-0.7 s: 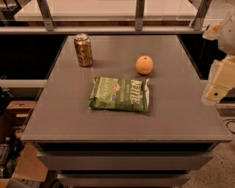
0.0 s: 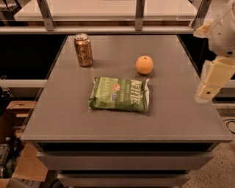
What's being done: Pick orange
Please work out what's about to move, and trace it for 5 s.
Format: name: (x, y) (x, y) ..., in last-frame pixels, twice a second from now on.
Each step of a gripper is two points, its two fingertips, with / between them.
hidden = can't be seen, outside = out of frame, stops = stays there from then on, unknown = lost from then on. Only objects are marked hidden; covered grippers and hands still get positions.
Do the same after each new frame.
robot gripper: (193, 35)/(200, 101) (170, 34)/(186, 94) (161, 33)/(183, 91) (160, 32)/(185, 90) (155, 30)/(187, 84) (147, 33)/(190, 76) (138, 39)/(186, 72) (130, 47)/(179, 72) (126, 54)/(174, 76) (126, 59)/(167, 79) (131, 60)/(162, 75)

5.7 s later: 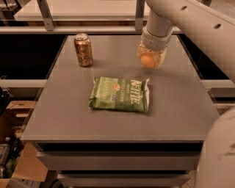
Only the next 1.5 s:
orange: (149, 59) (150, 55) (152, 51) (152, 48)
robot gripper: (138, 58)/(157, 68) (140, 54)/(158, 64) (141, 50)/(160, 61) (141, 47)/(160, 58)

